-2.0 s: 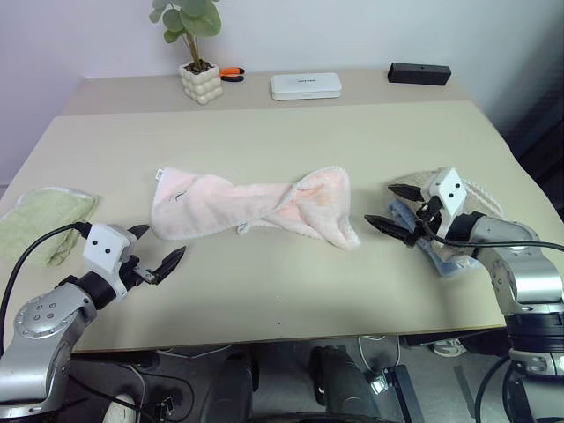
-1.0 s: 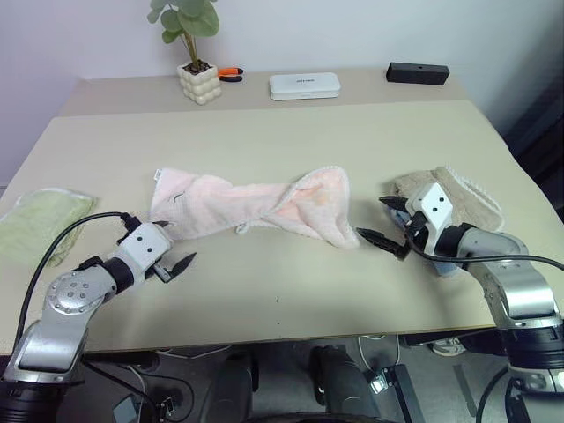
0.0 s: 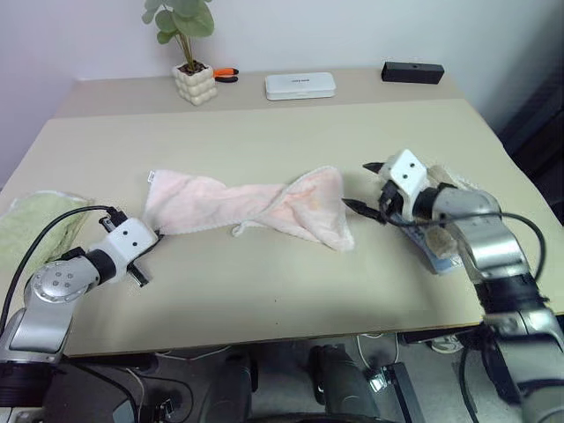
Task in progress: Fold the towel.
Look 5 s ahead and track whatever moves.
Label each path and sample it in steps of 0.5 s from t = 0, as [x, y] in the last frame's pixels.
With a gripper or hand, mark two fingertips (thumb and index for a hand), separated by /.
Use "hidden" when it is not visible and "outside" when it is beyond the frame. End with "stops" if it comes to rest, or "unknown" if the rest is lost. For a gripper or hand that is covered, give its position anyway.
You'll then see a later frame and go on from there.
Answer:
pink towel: [250, 206] [247, 208] [245, 197] [250, 132] [233, 150] [233, 226] [233, 219] [232, 216] stops
left gripper: [160, 231]/[164, 234] [159, 242]/[161, 244] [148, 225]/[151, 228] [111, 122]/[113, 126] [92, 170]/[95, 174] [111, 241]/[114, 245] [118, 209]/[124, 213] [120, 196]/[134, 202] [122, 182]/[145, 192] [234, 217]/[249, 243] [256, 234]/[271, 263]
right gripper: [362, 166]/[341, 199] [338, 154]/[323, 179] [338, 148]/[335, 153] [367, 57]/[366, 62] [364, 117]/[362, 123] [362, 222]/[359, 229] [365, 197]/[358, 205] [373, 194]/[358, 209] [381, 192]/[357, 213] [339, 242]/[331, 243] [345, 212]/[343, 218]

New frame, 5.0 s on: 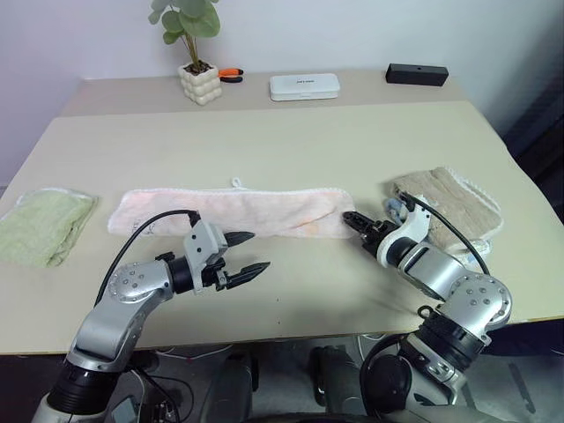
pink towel: [231, 212] [231, 212] [230, 213] [231, 214] [252, 216] [232, 215] [219, 217] stops
left gripper: [256, 234]/[271, 263] [256, 235]/[271, 263] [255, 235]/[271, 262] [255, 235]/[272, 261] [259, 238]/[276, 265] [245, 249]/[263, 274] [225, 251]/[244, 273] [224, 248]/[243, 270] [216, 238]/[239, 257] [183, 238]/[207, 250] [152, 218]/[155, 225]
right gripper: [345, 212]/[343, 218] [354, 211]/[354, 217] [327, 225]/[327, 230] [337, 220]/[337, 224] [355, 217]/[355, 221] [288, 214]/[286, 217] [247, 224]/[244, 226] [259, 200]/[242, 223] [270, 198]/[267, 203] [277, 182]/[266, 202] [267, 187]/[255, 233]
human hand: outside outside outside outside outside [526, 122]/[517, 125] [514, 119]/[506, 122] [508, 118]/[500, 120] [504, 112]/[498, 115] [507, 113]/[501, 116] [513, 119]/[507, 123]

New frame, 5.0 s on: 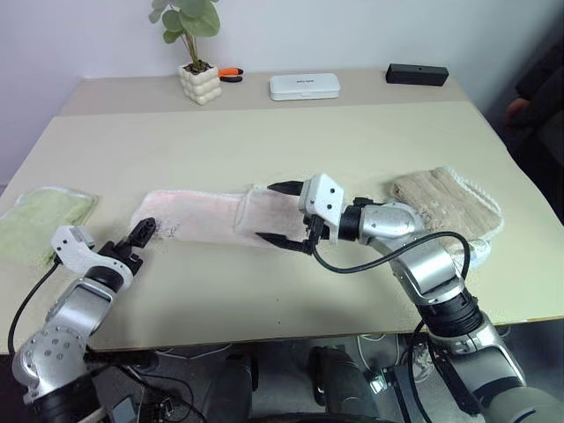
pink towel: [223, 217] [223, 213] [226, 202] [256, 216] [256, 216] [256, 216] [257, 219] [259, 218] [230, 219] [143, 219] [56, 219]
left gripper: [152, 218]/[155, 225] [152, 201]/[154, 206] [172, 170]/[174, 174] [278, 219]/[280, 222] [263, 213]/[265, 215] [248, 206]/[250, 209] [245, 215]/[247, 217] [243, 212]/[244, 214] [216, 218]/[217, 222] [126, 222]/[128, 228] [36, 226]/[38, 234]
right gripper: [267, 187]/[255, 233] [273, 193]/[259, 240] [302, 209]/[286, 250] [309, 211]/[293, 245] [286, 206]/[277, 224] [264, 201]/[262, 204] [278, 213]/[273, 232] [291, 216]/[281, 255] [294, 219]/[283, 266] [292, 220]/[282, 267] [290, 222]/[280, 268]

